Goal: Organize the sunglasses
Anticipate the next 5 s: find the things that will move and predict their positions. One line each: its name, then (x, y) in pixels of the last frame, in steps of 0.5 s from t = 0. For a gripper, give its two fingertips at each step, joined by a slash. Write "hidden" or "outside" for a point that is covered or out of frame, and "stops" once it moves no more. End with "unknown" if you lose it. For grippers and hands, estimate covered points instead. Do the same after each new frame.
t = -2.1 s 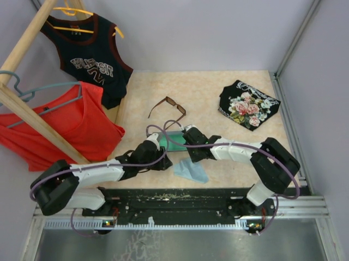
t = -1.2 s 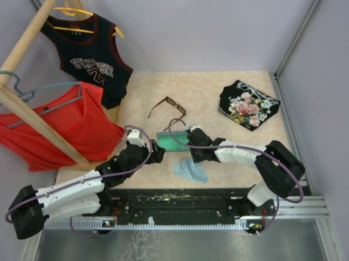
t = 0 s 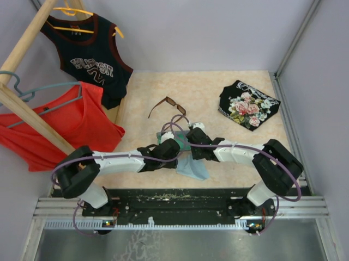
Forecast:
light blue cleaning cloth: (193, 167) (193, 167) (193, 167) (193, 167) (193, 167) (192, 167) (188, 172) (186, 182) (183, 171) stops
robot's left gripper: (170, 162)/(177, 162) (173, 161)/(177, 162) (174, 163)/(178, 164) (176, 163)/(177, 163) (177, 162)/(177, 162) (178, 158)/(178, 158) (178, 162)/(178, 162) (172, 171)/(172, 171) (170, 157)/(170, 157) (172, 153)/(172, 153) (170, 159)/(170, 159)
robot's right gripper: (195, 154)/(195, 154) (195, 154)/(195, 154) (195, 154)/(195, 154) (195, 154)/(195, 154) (196, 156)/(196, 156) (197, 156)/(197, 156) (191, 165)/(191, 165) (192, 173)/(192, 173) (196, 159)/(196, 159) (196, 156)/(196, 156) (195, 160)/(195, 160)

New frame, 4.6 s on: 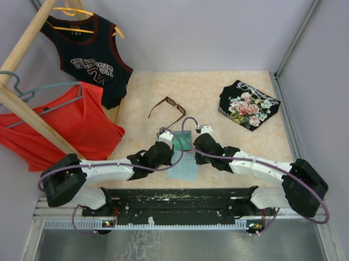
light blue cleaning cloth: (183, 166) (183, 169) (183, 171) (182, 172) (181, 173) (180, 174) (179, 175) stops
robot's left gripper: (173, 153)/(173, 153) (171, 159)/(171, 159) (172, 161)/(172, 161) (167, 164)/(170, 165) (165, 166)/(169, 167) (165, 165)/(169, 167) (165, 164)/(174, 165) (164, 166)/(171, 167) (166, 170)/(169, 170) (165, 172)/(166, 172) (163, 173)/(167, 174)
robot's right gripper: (196, 157)/(196, 157) (194, 161)/(194, 161) (195, 167)/(195, 167) (194, 172)/(195, 172) (192, 174)/(192, 174) (189, 181)/(189, 181) (188, 181)/(188, 181) (188, 181)/(188, 181) (188, 180)/(188, 180) (189, 180)/(189, 180) (188, 180)/(191, 177)

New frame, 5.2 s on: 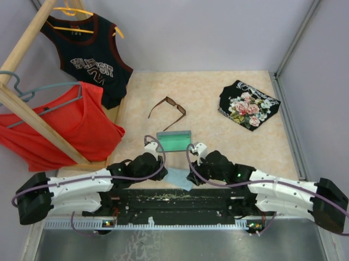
robot's left gripper: (162, 171)/(167, 172) (159, 165)/(169, 167) (164, 165)/(172, 167) (167, 166)/(171, 167) (170, 167)/(170, 167) (168, 169)/(168, 169) (164, 170)/(164, 170) stops
robot's right gripper: (187, 177)/(192, 173) (196, 173)/(202, 173) (196, 176)/(201, 177) (196, 176)/(200, 177) (198, 172)/(198, 172) (196, 167)/(196, 167) (193, 167)/(196, 167) (191, 173)/(194, 173) (189, 173)/(192, 173) stops

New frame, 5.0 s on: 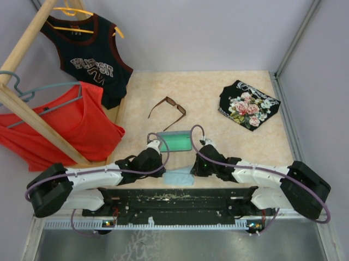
light blue cleaning cloth: (179, 176) (179, 175) (178, 169) (177, 162) (176, 155) (175, 151) (174, 149) (174, 147) stops
robot's left gripper: (165, 170)/(165, 170) (165, 167)/(165, 167) (163, 160)/(163, 160) (162, 155)/(162, 155) (162, 147)/(162, 147) (160, 142)/(160, 142) (161, 141)/(161, 141) (161, 139)/(161, 139) (161, 138)/(161, 138) stops
robot's right gripper: (191, 172)/(191, 172) (191, 168)/(191, 168) (190, 163)/(191, 163) (189, 156)/(189, 156) (187, 148)/(187, 148) (187, 145)/(187, 145) (186, 142)/(186, 142) stops

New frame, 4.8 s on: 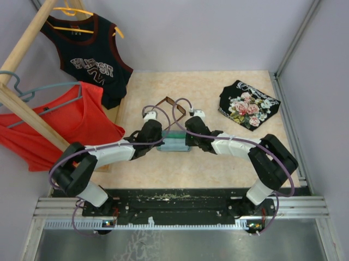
glasses case with green lining: (174, 141) (174, 141) (174, 141) (175, 142) (176, 142) (177, 143) (178, 144) (180, 145) (181, 146) (182, 147) (183, 148)
robot's left gripper: (161, 137)/(161, 137) (160, 137)/(162, 137) (157, 135)/(163, 135) (151, 140)/(159, 140) (152, 148)/(161, 147) (154, 147)/(162, 147) (153, 144)/(160, 143) (157, 145)/(159, 145) (162, 149)/(163, 149) (171, 159)/(174, 159) (168, 159)/(173, 159)
robot's right gripper: (187, 140)/(187, 140) (186, 140)/(187, 140) (185, 139)/(188, 139) (189, 144)/(192, 144) (193, 148)/(196, 148) (196, 148)/(199, 148) (197, 151)/(200, 151) (197, 150)/(200, 150) (199, 150)/(202, 150) (202, 154)/(205, 154) (192, 158)/(192, 158)

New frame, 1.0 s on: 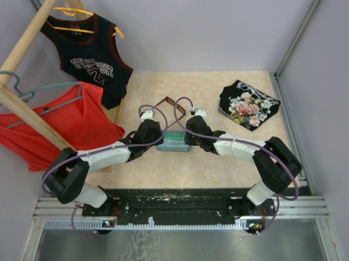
glasses case with green lining: (174, 141) (175, 142) (176, 143) (177, 143) (179, 144) (180, 145) (181, 146) (182, 147) (183, 148) (184, 149) (186, 149)
robot's left gripper: (156, 136)/(162, 135) (151, 141)/(158, 141) (153, 148)/(161, 148) (153, 147)/(161, 147) (153, 143)/(160, 143) (157, 145)/(159, 145) (163, 150)/(164, 150) (171, 160)/(174, 159) stops
robot's right gripper: (185, 139)/(188, 139) (190, 144)/(193, 144) (194, 148)/(197, 148) (196, 149)/(199, 149) (197, 151)/(200, 151) (197, 150)/(200, 150) (199, 150)/(203, 150) (202, 155)/(205, 155) (189, 158)/(190, 158) (179, 156)/(179, 156) (179, 157)/(179, 157)

